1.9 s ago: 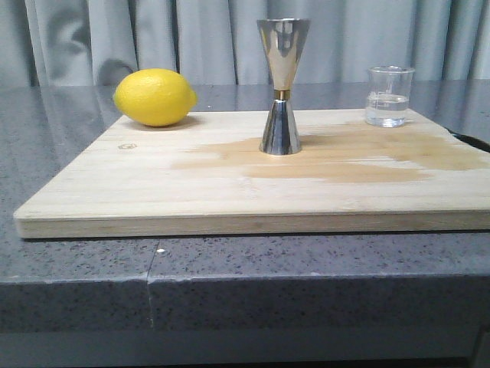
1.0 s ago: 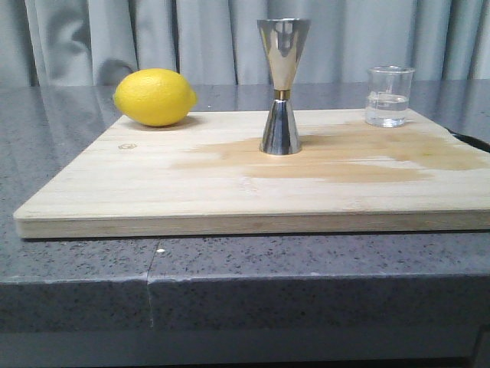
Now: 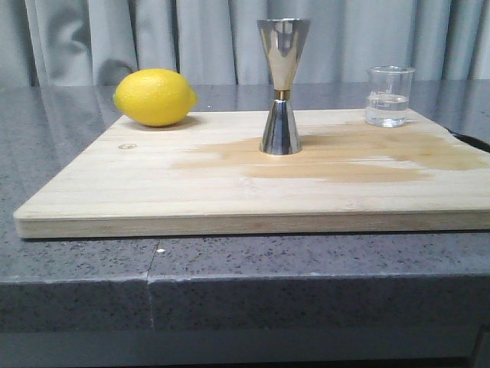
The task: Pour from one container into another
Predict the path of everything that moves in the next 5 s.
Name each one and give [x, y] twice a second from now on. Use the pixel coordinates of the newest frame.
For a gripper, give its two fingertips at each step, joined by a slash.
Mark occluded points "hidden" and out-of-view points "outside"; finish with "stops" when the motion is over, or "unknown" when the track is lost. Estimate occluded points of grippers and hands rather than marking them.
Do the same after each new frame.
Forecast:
robot's left gripper: outside outside outside outside outside outside outside outside outside [174, 38]/[186, 25] [254, 63]/[274, 62]

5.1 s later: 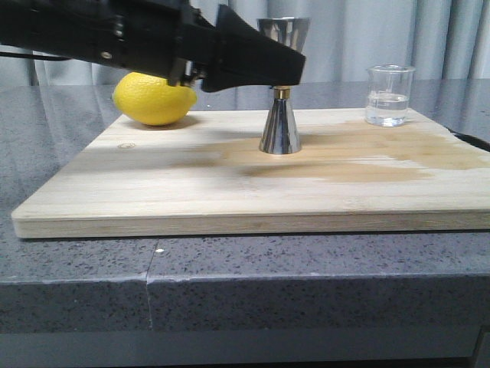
steel double-cone jigger: [282, 86] [282, 86] [289, 76] [298, 64] stops
small clear glass beaker: [389, 96] [389, 96] [389, 96] [389, 96] [389, 96] [389, 96] [389, 95] [389, 88] [391, 69] [397, 18] hidden
robot's left gripper: [269, 66]/[290, 66] [291, 63]/[306, 63] [303, 48]/[312, 47] [311, 32]/[318, 30] stops
robot's right gripper: outside outside outside outside [384, 39]/[447, 43] [362, 88]/[421, 90] [350, 104]/[404, 106] [357, 112]/[391, 112] [360, 84]/[393, 85] [384, 7]/[420, 3] outside

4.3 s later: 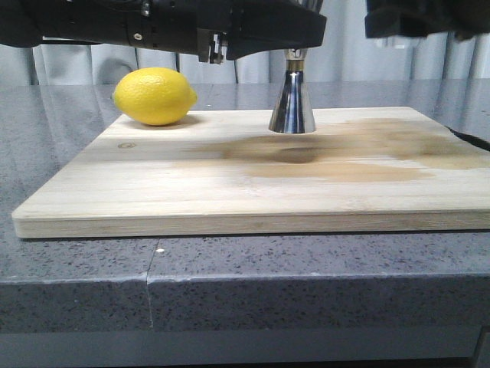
robot's right gripper: [369, 32]/[404, 30] outside outside outside outside outside outside outside outside outside outside

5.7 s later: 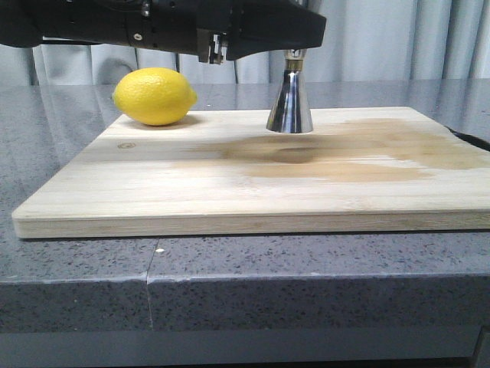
steel double-cone jigger: [293, 64] [293, 64] [293, 64] [292, 64] [292, 64] [292, 64] [292, 64] [292, 64] [292, 64] [282, 65] [273, 76]
small clear glass beaker: hidden [432, 2] [428, 44] [389, 82] [376, 100] stops
robot's left gripper: [311, 33]/[318, 30] [311, 33]/[318, 30] [311, 33]/[318, 30] [311, 33]/[318, 31] [311, 33]/[318, 31] [311, 33]/[318, 31] [311, 33]/[318, 31] [311, 33]/[318, 31] [311, 33]/[318, 31] [303, 43]/[311, 43] [287, 64]/[294, 66]
robot's right gripper: outside [401, 5]/[433, 2] [397, 58]/[435, 59] [362, 98]/[396, 99] [348, 116]/[381, 113] [338, 121]/[392, 117] [361, 82]/[421, 80] [421, 17]/[485, 19] outside outside outside

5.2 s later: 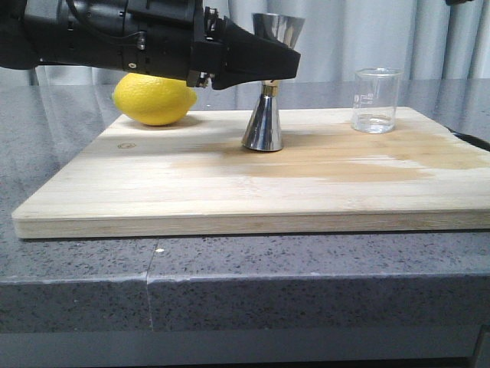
robot's left gripper: [289, 63]/[296, 65] [288, 63]/[297, 65] [263, 76]/[276, 81] [157, 20]/[166, 27] outside outside stops

